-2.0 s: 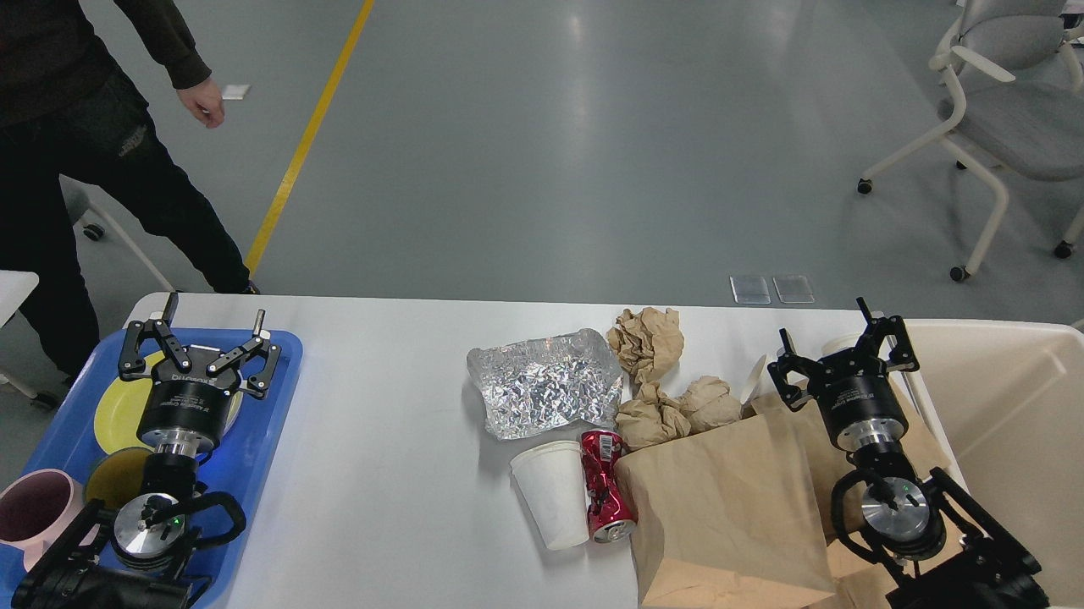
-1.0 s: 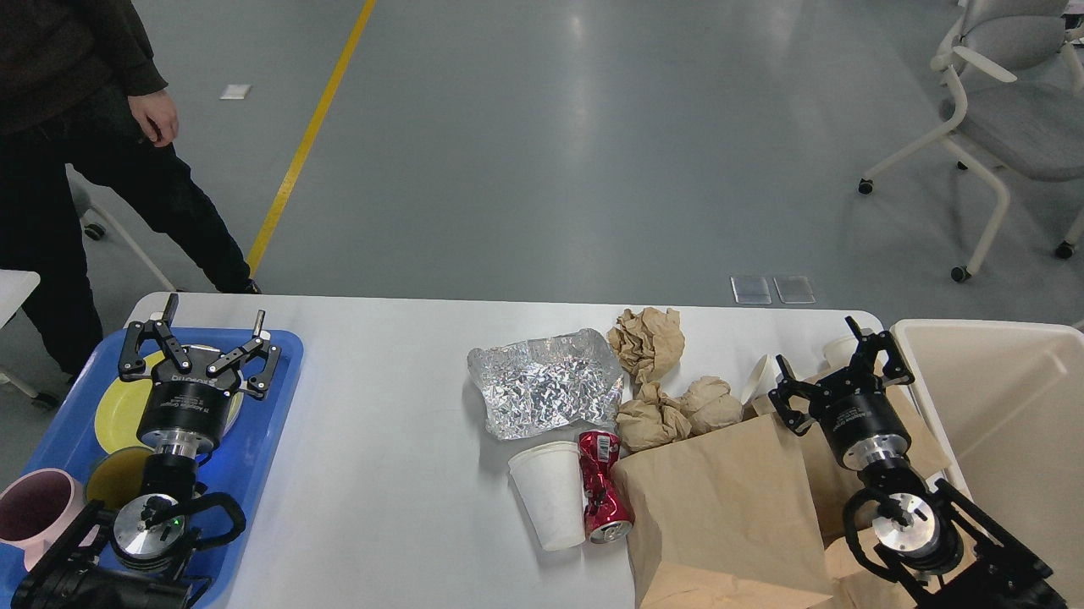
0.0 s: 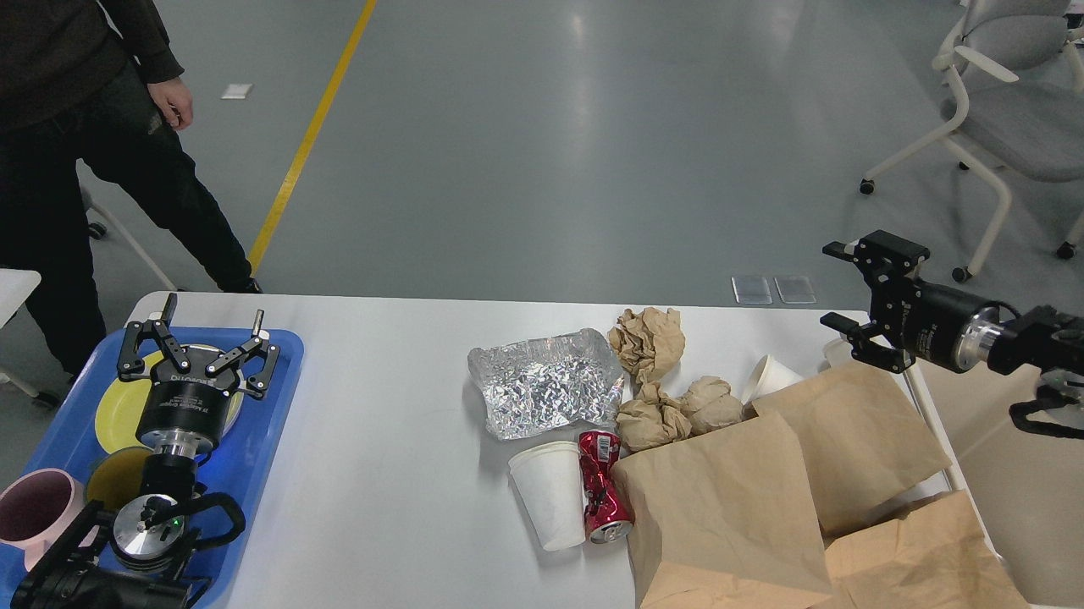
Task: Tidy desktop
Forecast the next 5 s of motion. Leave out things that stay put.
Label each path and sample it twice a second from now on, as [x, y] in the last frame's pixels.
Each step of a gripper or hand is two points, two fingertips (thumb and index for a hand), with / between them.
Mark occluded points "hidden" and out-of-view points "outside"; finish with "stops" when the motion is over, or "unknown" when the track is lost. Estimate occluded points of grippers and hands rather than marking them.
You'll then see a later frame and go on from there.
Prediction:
large brown paper bag: [723, 518] [723, 518] [723, 518] [723, 518] [723, 518] [719, 519] [692, 528] [695, 542] [727, 544] [783, 473] [907, 361]
large white paper cup: [549, 496] [549, 496] [549, 496] [549, 496] [549, 496] [545, 496] [521, 496] stops
crushed red soda can: [605, 487] [605, 487] [605, 487] [605, 487] [605, 487] [600, 486] [571, 480] stops
hand on the right: [174, 124]/[183, 129] [166, 129]/[174, 132] [159, 132]/[169, 137] [161, 137]/[171, 142] [161, 139]/[171, 144] [162, 141]/[173, 146] [148, 167]/[163, 176] [66, 189]/[87, 204] [68, 151]/[84, 163] [92, 98]/[101, 107] [143, 123]/[157, 133]
robot's right gripper: [817, 250]/[820, 313] [766, 292]/[822, 337] [828, 391]/[933, 400] [816, 395]/[921, 410] [782, 494]/[865, 515] [724, 509]/[797, 531] [705, 537]/[770, 560] [726, 578]/[726, 578] [735, 580]/[735, 580] [817, 493]/[817, 493] [962, 389]/[962, 389]

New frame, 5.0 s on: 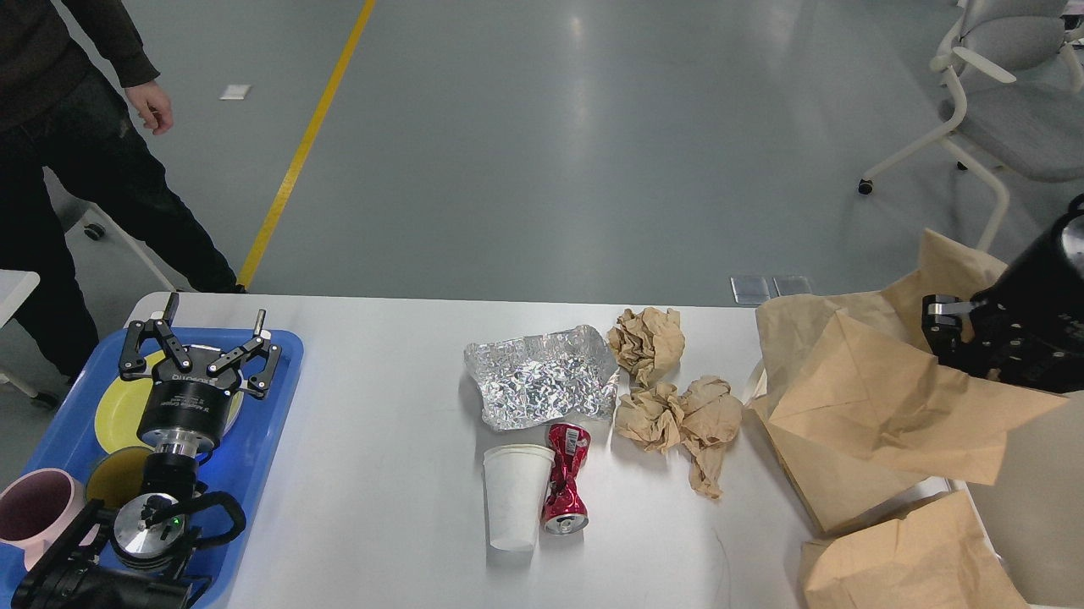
large brown paper bag: [898, 364] [1025, 325] [1063, 415] [1050, 464] [1036, 494] [1013, 537] [994, 531] stops
hand on the right: [144, 122]/[158, 132] [133, 140]/[145, 147] [135, 143]/[147, 151] [134, 146]/[146, 154] [133, 148]/[145, 156] [133, 147]/[145, 155] [129, 148]/[141, 154] [130, 148]/[142, 155] [127, 146]/[139, 152] [127, 129]/[139, 139] [145, 111]/[157, 120]
robot's right gripper: [953, 390]/[953, 390] outside outside [1081, 502]/[1081, 502] [1054, 501]/outside [1076, 490]/outside [1038, 407]/outside [896, 336]/[997, 345] [816, 344]/[930, 345] [824, 438]/[928, 451] [883, 478]/[967, 524]

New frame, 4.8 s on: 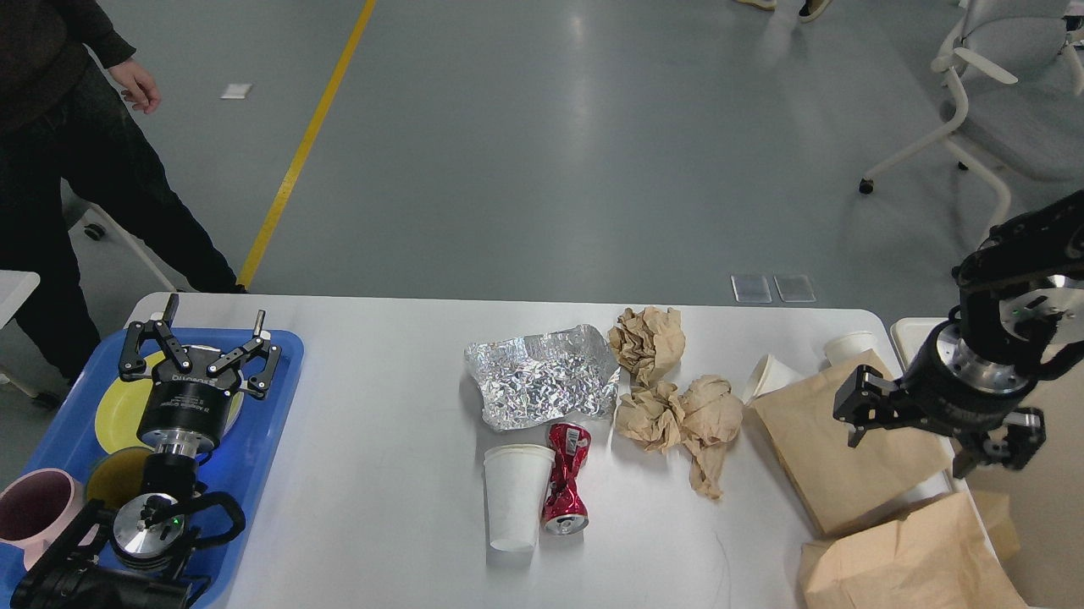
creased brown paper bag: [911, 565] [910, 578] [908, 591] [902, 603] [896, 600] [934, 566] [1002, 510] [1047, 479] [1075, 497] [1055, 534] [1039, 556]
hand on the right: [135, 103]/[147, 112] [157, 121]/[168, 129] [178, 138]/[188, 147] [123, 166]/[133, 176] [121, 152]/[131, 161] [129, 147]/[140, 154] [129, 152]/[141, 160] [130, 147]/[142, 155] [120, 153]/[131, 160] [127, 147]/[139, 156] [129, 145]/[141, 154]
robot's right gripper: [858, 447]/[952, 477] [872, 525]/[946, 574] [885, 577]/[921, 607] outside outside [927, 564]/[927, 564] [964, 454]/[964, 454] outside outside outside [1050, 465]/outside

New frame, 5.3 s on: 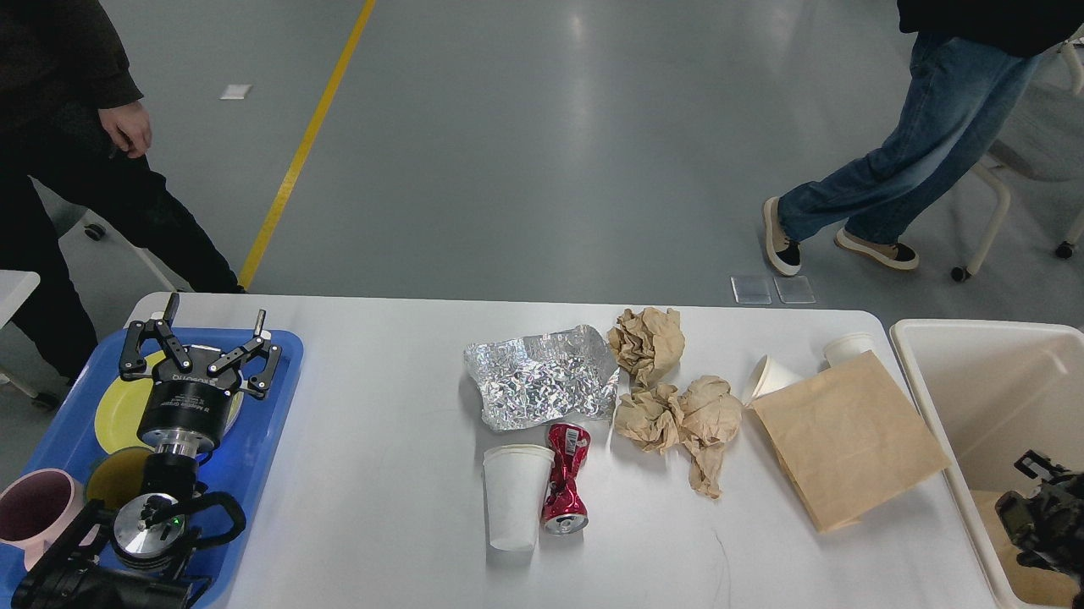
flat brown paper bag: [849, 443] [849, 443] [849, 443] [849, 443] [849, 443] [849, 443] [839, 453] [827, 465] [828, 481] [855, 509] [886, 487]
hand on the right: [124, 147]/[135, 156] [128, 129]/[138, 138] [137, 124]/[147, 132] [127, 129]/[137, 138] [123, 127]/[134, 136] [120, 125]/[130, 134] [122, 129]/[132, 138] [125, 135]/[135, 143] stops
robot's right gripper: [1055, 466]/outside [1030, 388]/outside [855, 345]/[953, 354] [807, 337]/[913, 350] [866, 350]/[962, 365] [875, 371]/[943, 382] [884, 403]/[944, 388] [837, 471]/[891, 455] [856, 492]/[856, 492] [879, 524]/[879, 524] [888, 497]/[888, 497]

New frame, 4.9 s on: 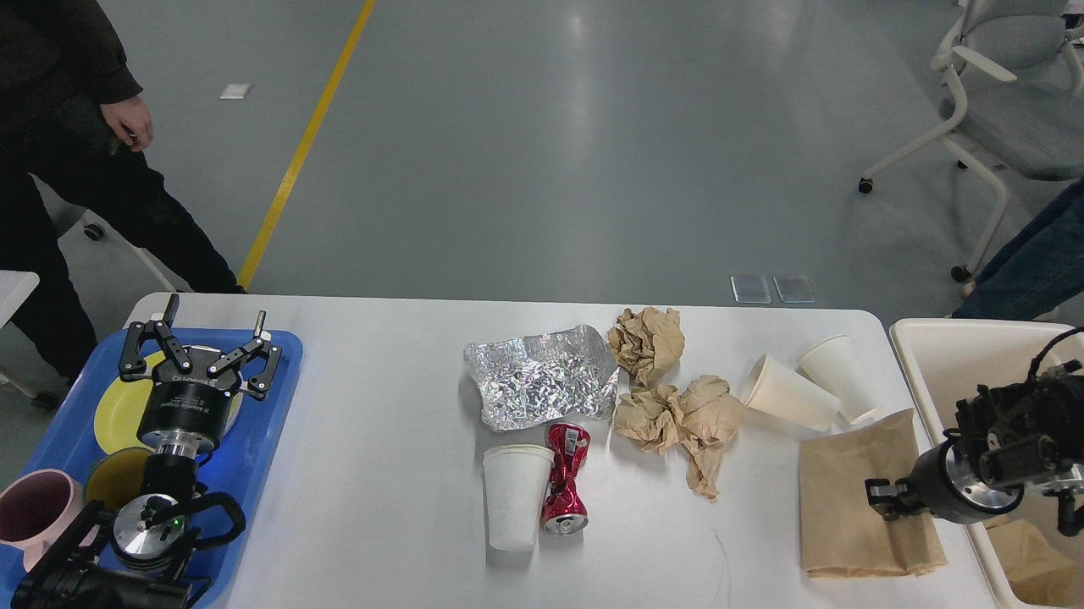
flat brown paper bag: [869, 497] [940, 457] [1017, 423] hidden [1047, 533] [1041, 538] stops
hand on the right: [129, 142]/[139, 151] [128, 143]/[138, 151] [127, 144]/[137, 152] [125, 144]/[135, 152] [125, 144]/[135, 152] [127, 144]/[137, 153] [127, 145]/[137, 154] [124, 147]/[134, 156] [88, 149]/[97, 157] outside outside
robot's right gripper: [888, 512]/[888, 512] [938, 445]/[938, 445] [1041, 409]/[1041, 409] outside outside [1025, 510]/outside [1033, 502]/outside [1012, 404]/outside [920, 351]/[1028, 362] [811, 362]/[921, 370] [654, 397]/[744, 404]

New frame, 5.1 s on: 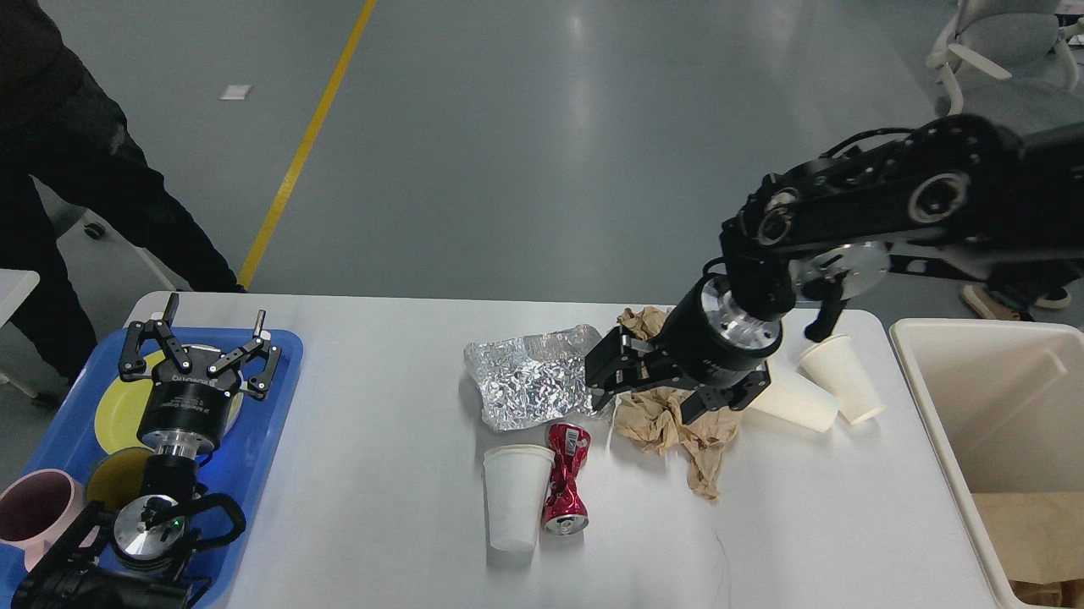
large white paper cup: [517, 496] [517, 496] [517, 496] [517, 496] [512, 499] [504, 498] [503, 503] [521, 499] [642, 451] [764, 403] [916, 391]
crushed red soda can: [566, 479] [566, 479] [566, 479] [566, 479] [577, 496] [613, 505] [852, 497] hidden hidden [935, 497] [935, 497]
hand on the left: outside outside outside outside outside outside [94, 177]/[95, 206] [133, 208]/[126, 235] [214, 224]/[205, 248] [295, 239]/[285, 261] [427, 211]/[420, 233]
hand on the right: outside outside outside outside [130, 121]/[141, 129] [177, 110]/[184, 117] [239, 96]/[247, 101] [252, 113]/[258, 120] [361, 125]/[367, 132] [470, 137]/[475, 143] [578, 117]/[581, 125]
robot's right gripper: [603, 405]/[686, 416] [511, 450]/[578, 465] [496, 441]/[561, 461] [480, 455]/[540, 485] [487, 477]/[542, 511] [499, 505]/[513, 514] [510, 514]/[510, 514] [517, 521]/[517, 521] [573, 475]/[573, 475] [766, 403]/[766, 403] [944, 389]/[944, 389]

